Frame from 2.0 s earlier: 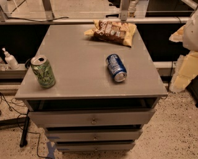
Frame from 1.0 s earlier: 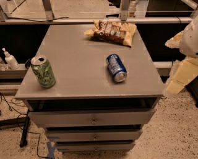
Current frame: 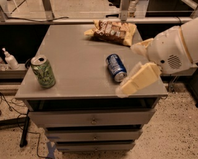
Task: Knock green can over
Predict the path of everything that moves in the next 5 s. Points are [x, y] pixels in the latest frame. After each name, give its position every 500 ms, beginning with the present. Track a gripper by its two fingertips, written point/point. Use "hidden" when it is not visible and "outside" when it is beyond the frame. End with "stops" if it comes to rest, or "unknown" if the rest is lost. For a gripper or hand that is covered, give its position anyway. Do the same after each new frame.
robot gripper: [119, 94]/[132, 48] [113, 90]/[128, 45] [105, 87]/[120, 43] [93, 85]/[109, 43] [79, 88]/[96, 47] [65, 90]/[83, 51] [58, 93]/[75, 54] [51, 94]/[69, 56] [42, 90]/[62, 55] [34, 87]/[53, 58] [29, 78]/[38, 62]

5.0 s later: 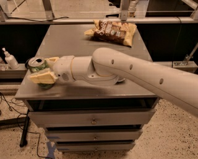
green can: [41, 73] [39, 73] [39, 63] [40, 47] [40, 32] [40, 31] [40, 29] [28, 14] [28, 14] [36, 19] [44, 28]
robot gripper: [29, 78]/[38, 62] [27, 75]/[35, 62] [26, 64]/[34, 52] [26, 49]/[34, 38] [26, 34]/[35, 23] [26, 35]/[34, 24] [26, 36]/[34, 25] [13, 21]/[23, 11] [14, 22]/[24, 11] [25, 31]/[33, 19] [35, 40]/[42, 28]

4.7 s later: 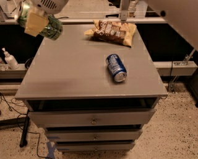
green can: [39, 21] [46, 31] [54, 41] [55, 48] [59, 54] [59, 58] [58, 62] [56, 65] [55, 65] [52, 81] [51, 78]
robot gripper: [29, 34]/[36, 21] [39, 44]/[45, 31] [49, 54]/[53, 40] [50, 60]/[54, 47] [56, 65]/[59, 52] [56, 69]/[59, 56] [55, 73]/[58, 59] [52, 76]/[56, 62] [51, 77]/[55, 62] [53, 89]/[59, 54] [53, 90]/[59, 55]

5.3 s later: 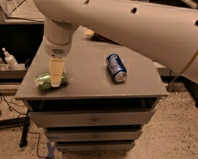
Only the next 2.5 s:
robot gripper: [55, 86]/[61, 52] [64, 73]/[69, 40] [73, 71]/[77, 39] [89, 62]/[92, 30] [100, 49]/[103, 19] [105, 40]/[109, 11]

